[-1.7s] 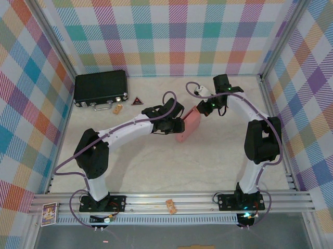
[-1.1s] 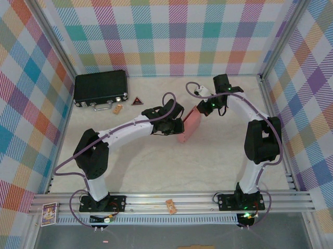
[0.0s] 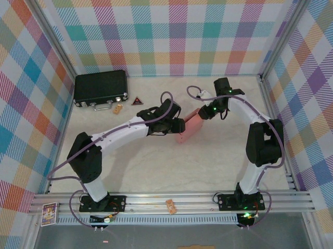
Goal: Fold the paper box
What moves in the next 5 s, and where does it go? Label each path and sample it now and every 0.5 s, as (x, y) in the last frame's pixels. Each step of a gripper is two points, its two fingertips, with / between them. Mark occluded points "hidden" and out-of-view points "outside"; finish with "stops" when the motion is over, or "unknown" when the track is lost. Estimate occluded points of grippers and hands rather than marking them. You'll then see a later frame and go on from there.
robot's left gripper: (173, 128)/(182, 127) (172, 111)/(189, 120) (181, 119)/(194, 131) (184, 123)/(190, 132) (187, 124)/(189, 132) (184, 123)/(183, 131) (186, 114)/(187, 128) (155, 103)/(169, 108) (160, 116)/(173, 116) (167, 119)/(176, 119) (170, 120)/(177, 119)
robot's right gripper: (200, 116)/(203, 113) (205, 117)/(210, 114) (217, 121)/(223, 119) (217, 118)/(223, 117) (217, 122)/(224, 121) (218, 129)/(223, 131) (214, 125)/(221, 126) (209, 118)/(216, 119) (204, 122)/(211, 123) (203, 124)/(209, 124) (202, 124)/(208, 125)

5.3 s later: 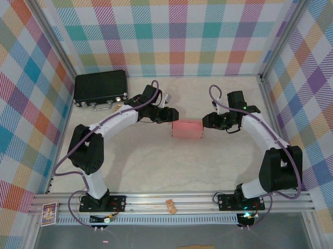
pink paper box: (187, 129) (187, 128) (188, 129) (190, 127) (195, 123) (200, 119) (200, 119) (196, 118) (191, 123) (187, 130) (187, 132)
robot's left gripper: (170, 119)/(178, 118) (169, 120)/(177, 119) (169, 120)/(177, 119) (169, 121)/(177, 120) (167, 120)/(176, 118) (167, 118)/(175, 117) (176, 117)/(185, 115) (185, 118)/(191, 116) (182, 142)/(189, 139) (160, 119)/(173, 117) (166, 127)/(179, 127)
robot's right gripper: (202, 124)/(208, 125) (204, 126)/(209, 126) (204, 126)/(208, 126) (206, 125)/(206, 125) (205, 126)/(206, 126) (207, 122)/(214, 122) (209, 118)/(214, 121) (200, 114)/(204, 116) (185, 120)/(190, 120) (203, 121)/(210, 123) (199, 135)/(206, 140)

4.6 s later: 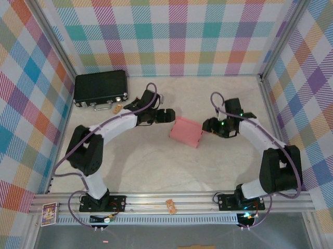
pink paper box: (187, 132) (187, 132) (187, 132) (187, 132) (184, 122) (179, 119) (172, 125) (172, 127) (171, 131) stops
robot's left gripper: (159, 119)/(173, 117) (168, 127)/(180, 127) (169, 128)/(181, 126) (173, 130)/(180, 128) (171, 121)/(175, 121) (166, 120)/(169, 121) (158, 127)/(164, 130) (156, 125)/(168, 135) (148, 129)/(162, 136) (148, 119)/(161, 117) (151, 135)/(161, 131)
robot's right gripper: (203, 129)/(211, 132) (198, 135)/(204, 140) (197, 135)/(200, 138) (197, 137)/(200, 139) (194, 130)/(197, 130) (190, 128)/(192, 126) (185, 133)/(188, 131) (182, 138)/(187, 132) (184, 137)/(191, 132) (187, 125)/(195, 126) (185, 131)/(191, 134)

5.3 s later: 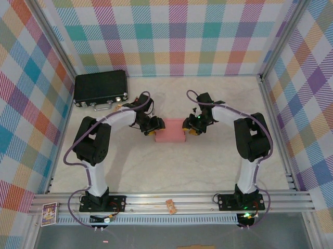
robot's left gripper: (154, 132)/(163, 129) (156, 131)/(162, 128) (157, 128)/(161, 126) (157, 127)/(161, 128) (155, 132)/(159, 134) (156, 138)/(159, 139) (155, 141)/(160, 145) (152, 143)/(161, 150) (140, 134)/(153, 141) (121, 119)/(137, 118) (142, 123)/(152, 121)
robot's right gripper: (184, 130)/(189, 133) (183, 129)/(188, 132) (182, 127)/(185, 129) (182, 132)/(185, 131) (182, 136)/(185, 134) (183, 140)/(186, 138) (182, 143)/(186, 140) (183, 149)/(190, 142) (189, 145)/(198, 139) (206, 118)/(217, 116) (194, 121)/(201, 121)

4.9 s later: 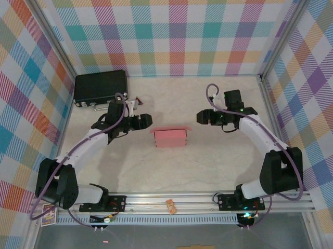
robot's left gripper: (140, 121)/(151, 120) (147, 126)/(156, 124) (147, 128)/(156, 127) (149, 130)/(157, 128) (149, 130)/(157, 129) (150, 133)/(157, 132) (152, 132)/(157, 132) (154, 133)/(159, 133) (155, 133)/(158, 133) (155, 134)/(157, 134) (154, 136)/(156, 136)
robot's right gripper: (196, 119)/(204, 120) (188, 123)/(195, 124) (187, 128)/(194, 128) (186, 130)/(192, 129) (186, 131)/(192, 130) (187, 131)/(192, 131) (186, 133)/(190, 132) (185, 133)/(189, 133) (184, 134)/(188, 133) (185, 135)/(188, 135) (185, 137)/(188, 136)

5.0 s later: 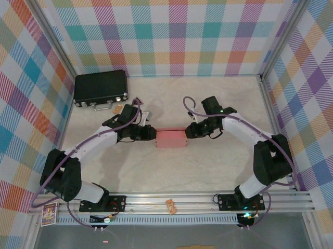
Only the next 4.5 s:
robot's right gripper: (185, 137)/(188, 136) (186, 138)/(188, 137) (186, 139)/(188, 139) (186, 140)/(188, 139) (186, 141)/(188, 140) (186, 142)/(190, 141) (187, 140)/(192, 139) (188, 135)/(195, 133) (186, 129)/(192, 128) (186, 131)/(190, 131)

